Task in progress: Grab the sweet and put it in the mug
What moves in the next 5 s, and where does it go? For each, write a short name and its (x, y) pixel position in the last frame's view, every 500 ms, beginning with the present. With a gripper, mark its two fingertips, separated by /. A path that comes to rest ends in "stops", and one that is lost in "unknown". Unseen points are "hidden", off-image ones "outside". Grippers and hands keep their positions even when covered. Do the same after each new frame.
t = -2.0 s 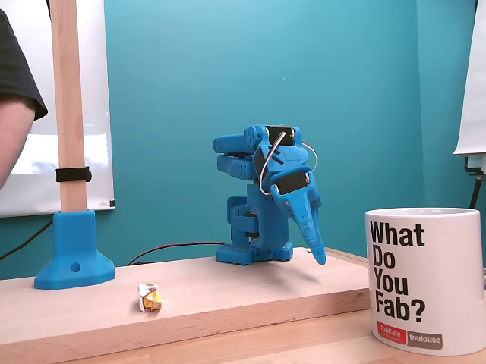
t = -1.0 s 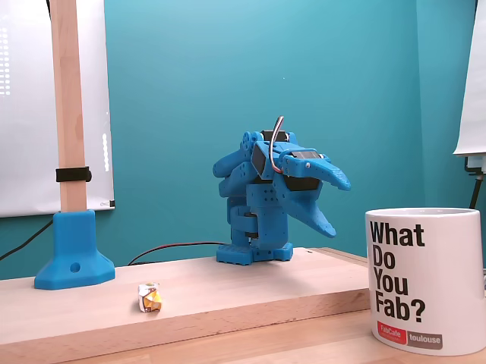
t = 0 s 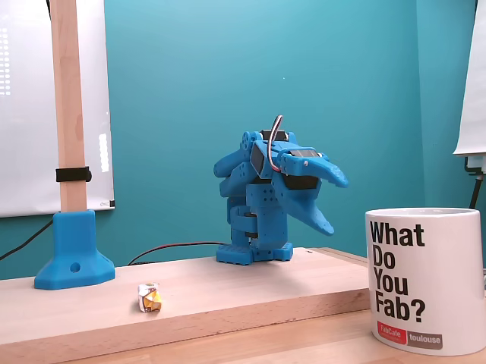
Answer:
gripper: (330, 235)/(342, 206) (339, 212)/(348, 177) (357, 180)/(362, 140) (356, 154)/(361, 113) (360, 139)/(367, 97) (346, 124)/(353, 77) (227, 114)/(224, 63) (177, 129)/(167, 80) (185, 172)/(164, 139) (206, 207)/(174, 192) (219, 212)/(183, 204)

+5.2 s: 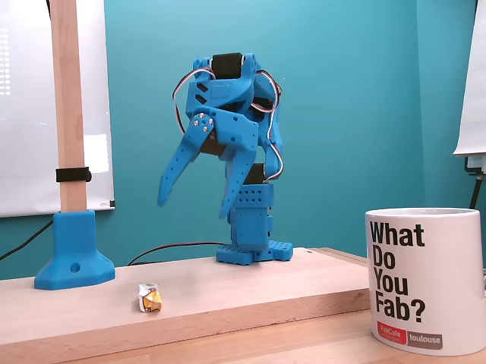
gripper: (218, 218)/(181, 210) (219, 243)/(182, 238) (219, 241)/(183, 238) (170, 233)/(132, 228) (180, 242)/(143, 240) (160, 246)/(121, 244) (181, 257)/(144, 260) (193, 266)/(155, 271) (182, 274)/(141, 279) (179, 283)/(139, 289) (169, 288)/(128, 294)

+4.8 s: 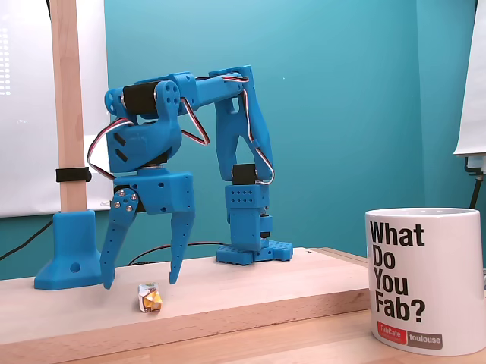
yellow and white wrapped sweet: (150, 298) (150, 298) (150, 298) (150, 298) (150, 298) (150, 298) (151, 298) (156, 297) (157, 291) (140, 266) (165, 212)
gripper: (168, 286)/(128, 292) (173, 296)/(133, 303) (174, 297)/(134, 305) (174, 297)/(134, 305) (174, 297)/(134, 305) (175, 300)/(136, 308) (169, 304)/(130, 311) (168, 303)/(160, 304) (169, 302)/(161, 304) (146, 282)/(137, 282) (170, 229)/(159, 227)

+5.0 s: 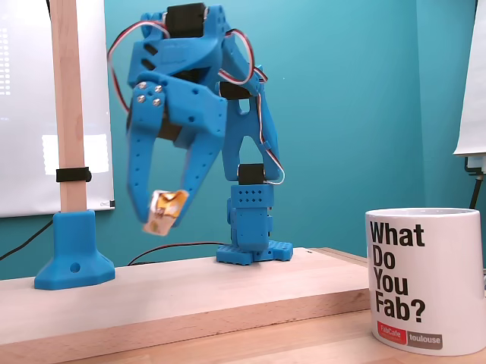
yellow and white wrapped sweet: (165, 212) (214, 208) (234, 186) (282, 174) (339, 171) (383, 171) (426, 171) (452, 172) (452, 177) (454, 189) hidden
gripper: (170, 229)/(159, 227) (217, 225)/(208, 223) (236, 203)/(227, 201) (284, 192)/(277, 190) (339, 189)/(334, 187) (393, 177)/(391, 174) (445, 188)/(446, 186) (457, 190)/(459, 188) (457, 190)/(459, 188) (458, 191)/(462, 186) (457, 192)/(463, 184)

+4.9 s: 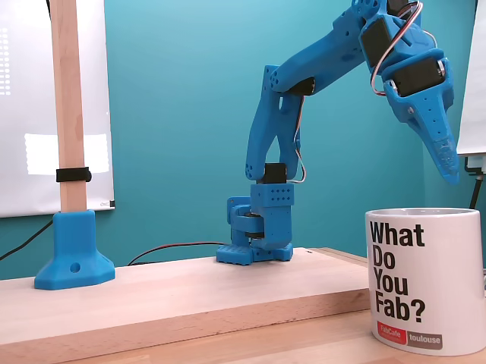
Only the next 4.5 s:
gripper: (457, 192)/(463, 184) (456, 187)/(457, 186) (409, 141)/(408, 139) (369, 100)/(369, 99) (350, 65)/(350, 63) (339, 96)/(339, 94) (342, 159)/(342, 158) (296, 222)/(296, 220) (309, 237)/(309, 236) (331, 237)/(332, 235)

